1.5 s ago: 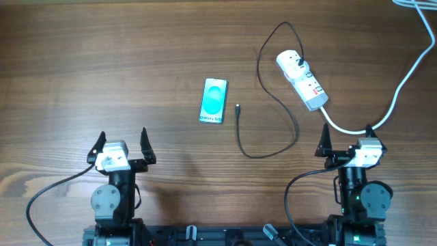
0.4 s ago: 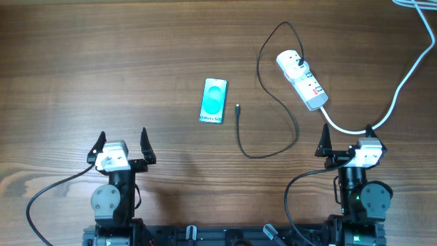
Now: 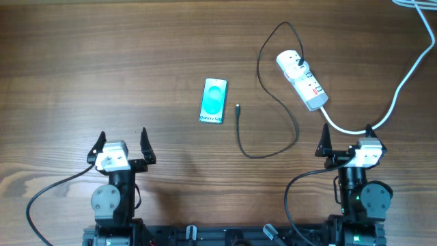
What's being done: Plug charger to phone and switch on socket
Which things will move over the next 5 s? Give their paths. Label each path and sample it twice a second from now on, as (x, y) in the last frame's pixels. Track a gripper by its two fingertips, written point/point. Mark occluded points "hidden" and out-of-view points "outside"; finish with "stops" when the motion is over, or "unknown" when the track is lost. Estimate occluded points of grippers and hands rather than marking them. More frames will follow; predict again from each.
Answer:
robot's left gripper: (105, 133)/(143, 129) (140, 122)/(177, 144) (114, 79)/(153, 85) (171, 94)/(199, 76) (178, 90)/(212, 78) (195, 95)/(227, 94) (199, 92)/(229, 95) (200, 102)/(229, 105) stops

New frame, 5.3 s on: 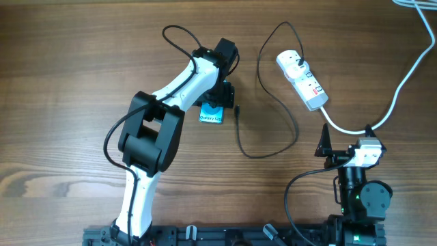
blue-screen smartphone: (213, 100) (212, 102) (212, 104) (212, 105) (212, 107) (217, 91) (223, 71) (221, 63) (217, 58) (214, 53) hidden
robot's left gripper: (202, 104)/(226, 106) (203, 104)/(225, 106) (201, 106)/(223, 108) (200, 104)/(229, 106) (202, 106)/(224, 109) (199, 101)/(221, 101) (222, 82)/(230, 63) (213, 68)/(215, 42) (213, 66)/(214, 40) stops
robot's right gripper: (326, 125)/(365, 125) (326, 125)/(365, 125) (326, 125)/(365, 125) (326, 125)/(365, 125) (326, 125)/(365, 125) (326, 125)/(365, 125) (326, 125)/(365, 125) (310, 129)/(321, 128) (302, 107)/(326, 107) (195, 78)/(240, 71) (201, 54)/(229, 55)

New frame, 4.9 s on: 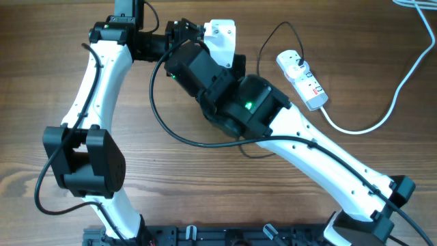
blue-screen smartphone: hidden hidden hidden hidden hidden hidden (198, 50) (196, 49) (195, 49) hidden (161, 72)
robot's left gripper: (213, 65)/(214, 37) (212, 66)/(214, 37) (212, 66)/(214, 37) (212, 66)/(214, 37) (212, 64)/(213, 32) (211, 55)/(212, 33) (212, 52)/(212, 35) (212, 48)/(212, 38) (212, 50)/(212, 37) (212, 43)/(212, 42) (169, 67)/(170, 66)
robot's right gripper: (198, 56)/(228, 57) (185, 55)/(230, 55) (185, 60)/(221, 58) (200, 55)/(219, 54) (215, 50)/(217, 50) (213, 45)/(214, 47) (214, 48)/(215, 49) (209, 46)/(210, 48) (209, 46)/(209, 47) (198, 23)/(226, 55) (261, 92)/(291, 97)

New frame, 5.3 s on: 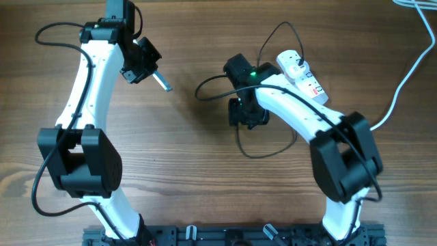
blue-screen smartphone: (156, 74) (156, 74) (156, 74) (156, 74) (156, 73) (158, 71) (194, 44) (211, 38) stops
black charging cable: (271, 96) (271, 96) (271, 96) (271, 96) (271, 96) (271, 97) (257, 93) (259, 90) stops
robot's left gripper: (154, 71)/(155, 70) (154, 71)/(154, 70) (153, 71)/(154, 70) (153, 71)/(154, 70) (154, 70)/(155, 69) (155, 70)/(155, 69) (201, 42)/(201, 42) (217, 38)/(218, 38) stops
robot's right gripper: (236, 123)/(253, 122) (230, 120)/(244, 120) (235, 117)/(241, 117) (237, 116)/(238, 116) (233, 117)/(240, 118) (235, 117)/(236, 117) (214, 108)/(214, 108) (225, 98)/(226, 98) (224, 94)/(224, 94) stops

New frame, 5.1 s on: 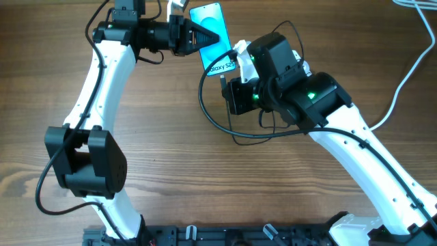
blue-screen smartphone: (212, 39) (213, 40) (214, 40) (214, 40) (214, 40) (212, 42) (211, 42) (210, 41) (213, 51) (218, 72) (223, 99)
black charging cable: (260, 87) (260, 87) (261, 87) (262, 87) (263, 87) (262, 87) (261, 87) (261, 86) (260, 89) (259, 95) (262, 102)
robot's left gripper: (218, 39)/(218, 39) (218, 40)/(218, 40) (220, 40)/(220, 40) (220, 40)/(220, 40) (220, 41)/(220, 41) (219, 44)/(219, 44) (217, 44)/(217, 43) (217, 43)/(217, 42) (224, 48)/(224, 47) (219, 71)/(219, 70) (227, 101)/(227, 101)
robot's right gripper: (225, 92)/(225, 92) (225, 92)/(226, 92) (226, 92)/(226, 92) (227, 92)/(228, 92) (226, 92)/(227, 92) (226, 91)/(226, 91) (224, 90)/(224, 90) (222, 88)/(223, 88) (217, 68)/(224, 65) (279, 59)/(317, 66) (277, 69)/(313, 78)

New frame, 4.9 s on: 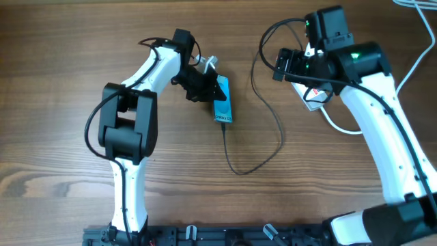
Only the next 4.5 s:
blue-screen smartphone: (222, 99) (229, 100) stops
robot's left gripper: (225, 99)/(226, 99) (227, 100)/(231, 99) (182, 96)/(208, 88) (117, 75)/(158, 65) stops
robot's right gripper: (278, 69)/(315, 77) (277, 69)/(313, 78) (306, 56)/(341, 69) (332, 64)/(365, 76) (338, 55)/(370, 67) (321, 69)/(350, 81) (316, 67)/(343, 80) (314, 72)/(340, 86) (312, 74)/(338, 88) (311, 73)/(336, 88)

